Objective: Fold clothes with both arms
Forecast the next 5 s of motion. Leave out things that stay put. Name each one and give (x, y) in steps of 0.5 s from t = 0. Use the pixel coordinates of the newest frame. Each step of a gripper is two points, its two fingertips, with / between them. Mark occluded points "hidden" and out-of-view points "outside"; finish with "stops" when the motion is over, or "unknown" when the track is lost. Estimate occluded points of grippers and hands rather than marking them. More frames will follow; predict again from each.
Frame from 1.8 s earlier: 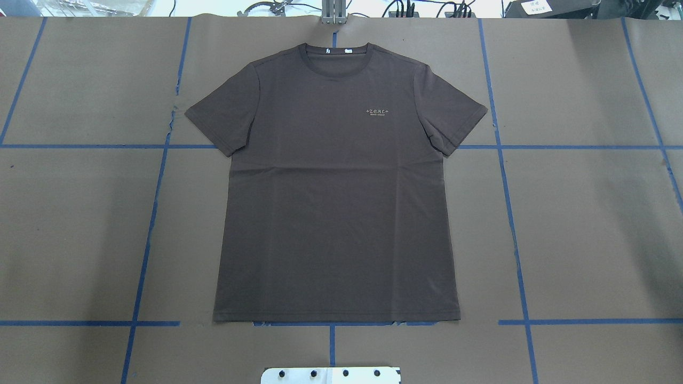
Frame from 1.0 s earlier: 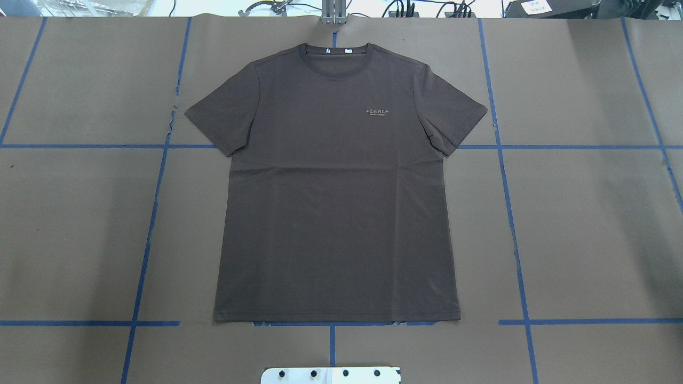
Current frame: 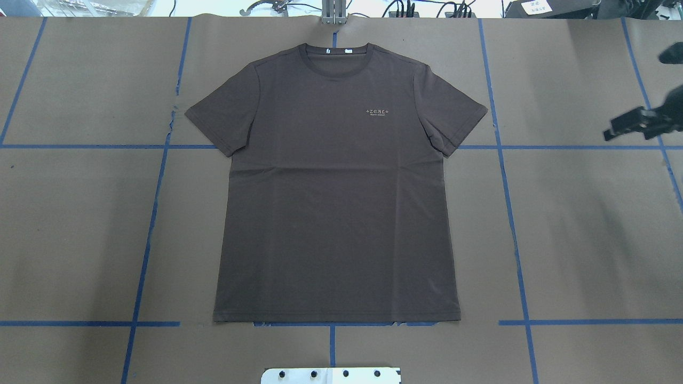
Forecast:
robot's left gripper: outside outside outside outside outside outside outside outside outside outside (67, 102)/(101, 106)
robot's right gripper: (609, 137)/(647, 136) (513, 96)/(550, 100) (470, 90)/(502, 100) (468, 99)/(496, 108) (470, 106)/(493, 114) (473, 108)/(487, 112) (469, 104)/(470, 104) (417, 98)/(418, 98) (398, 103)/(398, 103) (385, 97)/(402, 104) (396, 106)/(432, 122)

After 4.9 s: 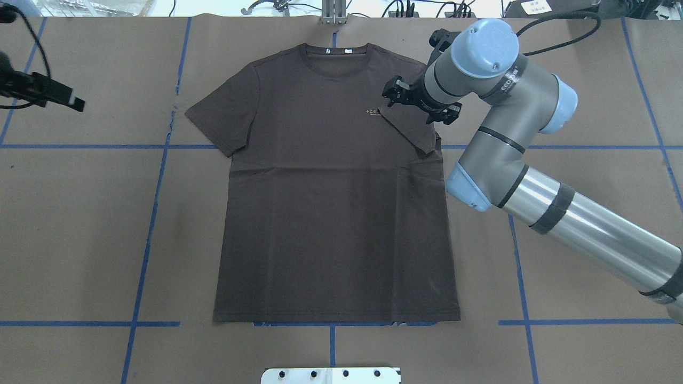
robot's left gripper: (45, 103)/(80, 107) (107, 98)/(145, 96) (159, 108)/(194, 106) (171, 108)/(200, 108) (179, 111)/(202, 111) (187, 112)/(197, 112) (204, 104)/(205, 104) (249, 104)/(249, 104) (264, 101)/(264, 101) (272, 105)/(273, 105) (274, 107)/(283, 105)
robot's right gripper: (392, 105)/(428, 120) (416, 107)/(452, 123) (423, 108)/(460, 124) (428, 108)/(464, 124) (431, 107)/(467, 124) (433, 103)/(469, 120) stops

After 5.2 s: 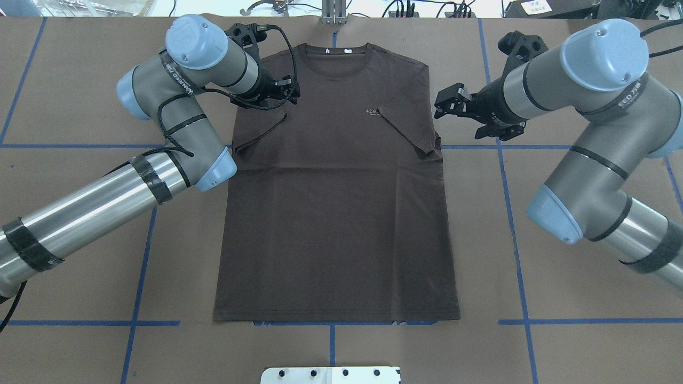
robot's left gripper: (270, 109)/(292, 104) (249, 142)/(274, 135) (242, 147)/(269, 138) (237, 148)/(265, 138) (234, 150)/(262, 140) (233, 151)/(260, 141) (234, 154)/(262, 143) (217, 224)/(246, 212) (210, 286)/(236, 274) (210, 314)/(235, 303) (210, 321)/(233, 311)
robot's right gripper: (439, 119)/(476, 137) (441, 215)/(477, 238) (434, 292)/(468, 316) (437, 310)/(467, 333) (442, 298)/(467, 318) (446, 299)/(465, 314) (456, 306)/(457, 307) stops

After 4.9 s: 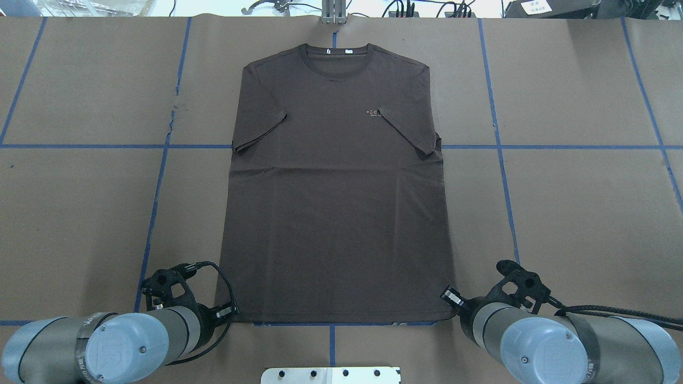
dark brown T-shirt: (336, 187) (336, 187) (336, 193) (338, 218) (337, 186) (336, 158) (337, 146) (337, 141) stops
robot's left gripper: (211, 321)/(233, 311) (215, 318)/(223, 314) (218, 323)/(219, 323) (219, 342)/(220, 342) (227, 228)/(228, 228) (226, 142)/(227, 142) (231, 111)/(231, 111) (236, 97)/(236, 97) (234, 94)/(235, 93) (227, 100)/(234, 96) (228, 103)/(235, 99)
robot's right gripper: (458, 306)/(459, 307) (459, 305)/(460, 306) (458, 310)/(459, 311) (464, 325)/(465, 326) (437, 231)/(438, 231) (440, 137)/(441, 137) (438, 93)/(439, 94) (435, 84)/(436, 84) (432, 81)/(434, 82) (422, 84)/(439, 97) (422, 146)/(452, 172)

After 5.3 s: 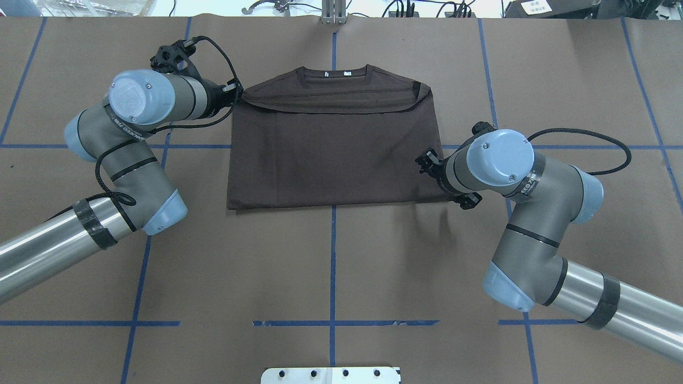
dark brown T-shirt: (337, 140) (337, 140) (339, 143) (348, 164) (374, 214) (391, 247) (391, 247) (387, 246) (379, 242) (372, 239) (358, 221)
robot's left gripper: (230, 102)/(237, 98) (233, 99)/(240, 95) (233, 99)/(241, 95) (236, 99)/(243, 95) (254, 115)/(262, 110) (248, 160)/(256, 155) (244, 222)/(262, 213) (247, 235)/(265, 226) (254, 235)/(263, 230) (251, 224)/(252, 224) (248, 150)/(248, 149)
robot's right gripper: (425, 171)/(451, 197) (433, 181)/(455, 202) (445, 191)/(447, 193) (453, 234)/(454, 235) (462, 353)/(465, 355) (444, 318)/(479, 346) (437, 252)/(474, 284) (439, 247)/(475, 278) (440, 245)/(476, 276) (441, 244)/(476, 276) (444, 226)/(478, 258)

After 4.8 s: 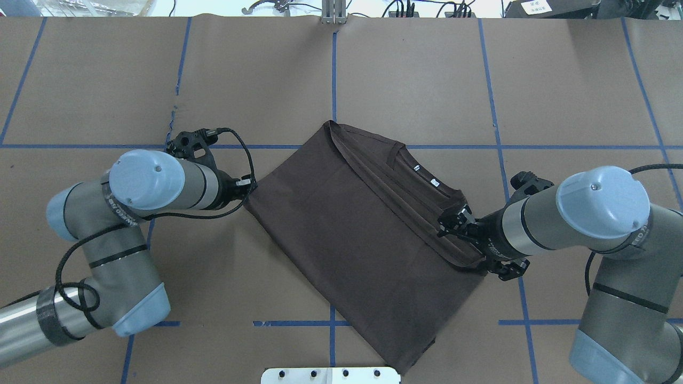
dark brown T-shirt: (367, 237) (344, 198) (330, 174) stops
robot's left gripper: (244, 192)/(245, 191) (257, 93)/(258, 93) (262, 66)/(275, 61) (218, 88)/(244, 76) (203, 97)/(230, 85) (203, 98)/(230, 86) (204, 98)/(231, 86) (208, 98)/(234, 85) stops
robot's right gripper: (442, 235)/(477, 267) (444, 214)/(478, 247) (415, 182)/(446, 215) (369, 193)/(404, 217) (352, 232)/(390, 241) (356, 240)/(384, 242) (377, 243)/(377, 243) (394, 245)/(394, 245) (385, 244)/(410, 246) (378, 232)/(413, 252) (382, 238)/(409, 259)

